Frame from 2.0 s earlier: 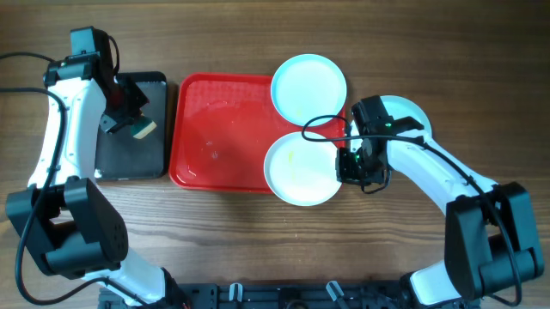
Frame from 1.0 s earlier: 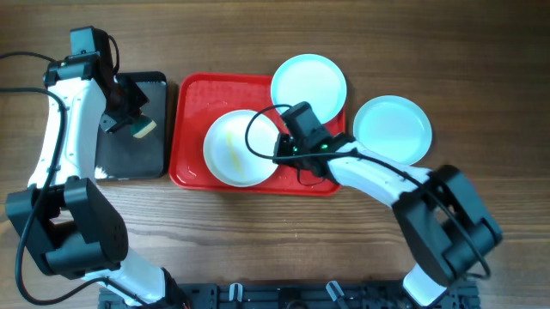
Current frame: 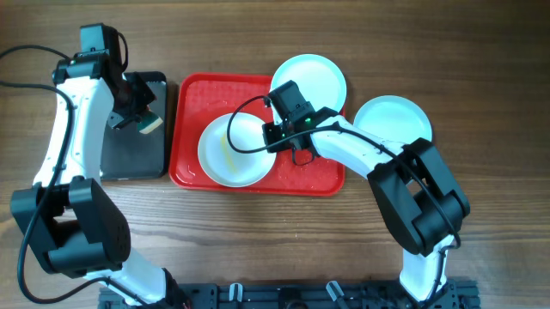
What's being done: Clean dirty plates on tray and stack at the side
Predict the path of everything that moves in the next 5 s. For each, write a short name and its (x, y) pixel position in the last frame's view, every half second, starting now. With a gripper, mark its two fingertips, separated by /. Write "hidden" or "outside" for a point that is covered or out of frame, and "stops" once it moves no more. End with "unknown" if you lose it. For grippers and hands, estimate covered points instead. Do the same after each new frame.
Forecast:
yellow-green sponge: (150, 123) (191, 118) (219, 136) (231, 150) (249, 159) (251, 159) (252, 160) (253, 148) (237, 137) (216, 156) (234, 160)
robot's left gripper: (143, 114)/(143, 114) (187, 110)/(188, 110) (222, 133)/(222, 133) (244, 146)/(244, 146) (238, 157)/(238, 157) (199, 146)/(200, 146) (254, 163)/(254, 163) (256, 136)/(256, 136) (222, 133)/(222, 133) (203, 154)/(203, 154) (243, 156)/(243, 156)
robot's right gripper: (271, 138)/(272, 138) (274, 147)/(274, 147) (273, 147)/(273, 147) (273, 147)/(274, 147) (269, 148)/(269, 148) (266, 148)/(266, 148) (271, 147)/(271, 147) stops

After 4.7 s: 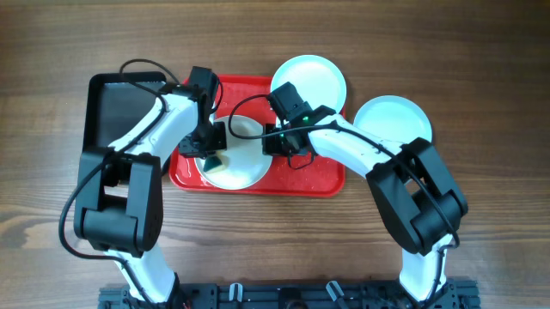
white plate: (234, 152) (236, 148) (238, 143) (237, 146) (237, 150) (241, 147) (242, 138) (230, 150) (231, 150) (231, 149) (243, 131)
yellow-green sponge: (213, 164) (247, 157) (256, 141) (256, 146) (256, 157) (262, 158) (261, 131) (213, 153) (199, 133) (186, 114) (189, 114)
robot's left gripper: (213, 158)/(213, 158) (258, 155)/(259, 155) (249, 130)/(249, 130) (210, 139)/(210, 139) (231, 157)/(232, 157) (267, 154)/(267, 154) (252, 128)/(252, 128) (206, 147)/(206, 147) (188, 112)/(188, 112) (181, 105)/(181, 104) (187, 105)/(187, 105)
robot's right gripper: (269, 148)/(270, 148) (271, 147)/(272, 147) (273, 145)/(273, 145) (269, 147)/(269, 147) (271, 148)/(271, 148) (276, 144)/(276, 144) (276, 141)/(276, 141) (267, 147)/(268, 147) (266, 148)/(271, 148) (267, 146)/(267, 146) (288, 119)/(289, 119)

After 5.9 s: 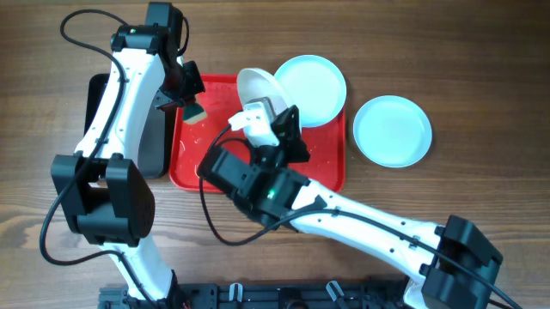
white plate: (265, 98) (265, 97) (241, 134) (238, 151) (237, 152) (238, 151) (239, 146) (238, 140) (238, 134) stops
yellow-green sponge: (194, 113) (194, 113) (194, 113) (194, 113) (194, 113) (194, 113) (200, 119) (211, 129) (221, 139) (230, 148) (229, 136)
robot's left gripper: (189, 104)/(190, 104) (189, 104)/(190, 104) (189, 104)/(190, 104) (189, 104)/(190, 104) (189, 104)/(190, 104) (189, 104)/(190, 104) (189, 104)/(190, 104) (191, 109)/(191, 109) (220, 134)/(220, 134) (230, 141)/(230, 141) (216, 127)/(216, 127)
robot's right gripper: (294, 106)/(294, 106) (288, 104)/(288, 104) (279, 125)/(279, 125) (273, 145)/(277, 145) (257, 134)/(270, 129) (266, 129)/(272, 126) (270, 135)/(271, 134) (275, 140)/(275, 140) stops

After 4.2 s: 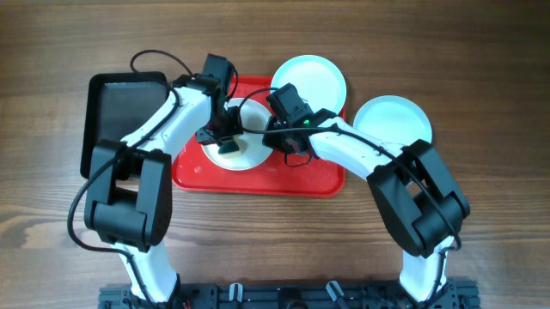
white plate: (238, 134) (238, 132) (240, 129) (238, 133) (237, 135) (239, 135) (238, 135) (236, 135) (233, 145) (239, 140) (247, 115)
yellow-green sponge: (229, 148) (231, 149) (228, 127) (226, 124) (234, 135) (242, 148) (231, 140) (220, 128) (192, 124) (177, 125) (178, 125)
robot's left gripper: (228, 141)/(229, 141) (227, 138)/(227, 138) (209, 122)/(209, 122) (199, 108)/(199, 108) (227, 127)/(227, 127) (245, 140)/(245, 140) (208, 137)/(208, 137) (201, 129)/(201, 129) (184, 109)/(184, 109) (166, 116)/(166, 116) (169, 116)/(169, 116)
robot's right gripper: (274, 140)/(275, 140) (274, 139)/(275, 140) (273, 139)/(273, 139) (272, 140)/(273, 140) (274, 140)/(274, 140) (274, 140)/(274, 140) (274, 140)/(274, 140) (272, 142)/(272, 142) (270, 141)/(270, 142) (278, 132)/(278, 132) (283, 114)/(283, 114)

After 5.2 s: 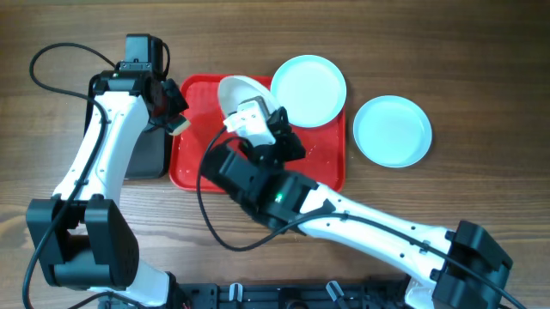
white plate: (249, 103) (256, 93) (252, 114) (297, 122) (386, 108) (393, 130) stops
light blue plate: (308, 90) (308, 90) (308, 90) (308, 90) (308, 90) (308, 90) (308, 90) (294, 106) (276, 125) (262, 138) (261, 136)
robot's right gripper: (282, 107)/(282, 107) (284, 95)/(284, 95) (278, 114)/(278, 114) (336, 111)/(336, 112) (432, 122)/(432, 123) (422, 138)/(439, 149) (372, 94)/(387, 100) (331, 117)/(336, 119) (321, 126)/(321, 126) (286, 145)/(302, 145) (285, 122)/(297, 119)

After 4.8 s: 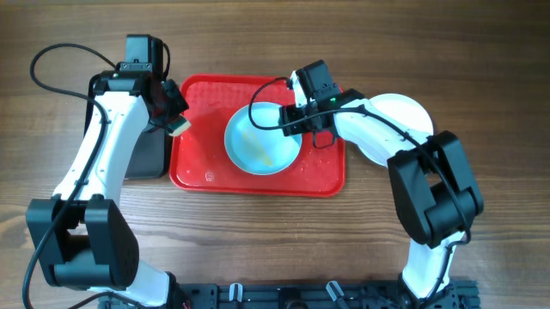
light blue plate: (263, 138) (258, 134) (251, 136) (247, 138) (248, 139) (249, 138) (248, 135) (249, 137) (251, 139) (248, 142) (245, 143)
yellow-green sponge: (179, 126) (179, 126) (191, 127) (210, 133) (234, 145) (239, 145) (235, 135) (245, 139) (260, 147) (242, 149) (221, 149)
robot's left gripper: (170, 117)/(170, 117) (170, 117)/(170, 117) (172, 117)/(172, 117) (217, 121)/(217, 121) (231, 139)/(231, 139) (261, 151)/(262, 151) (227, 127)/(227, 127) (234, 139)/(234, 139) (265, 149)/(265, 149) (237, 120)/(237, 120) (216, 150)/(216, 150)
robot's right gripper: (281, 123)/(301, 119) (291, 123)/(292, 123) (285, 141)/(285, 141) (284, 138)/(284, 138) (284, 138)/(284, 138) (285, 137)/(285, 137) (285, 137)/(285, 137) (285, 136)/(286, 136) (286, 136)/(287, 136) (286, 136)/(286, 136) (281, 139)/(281, 139)

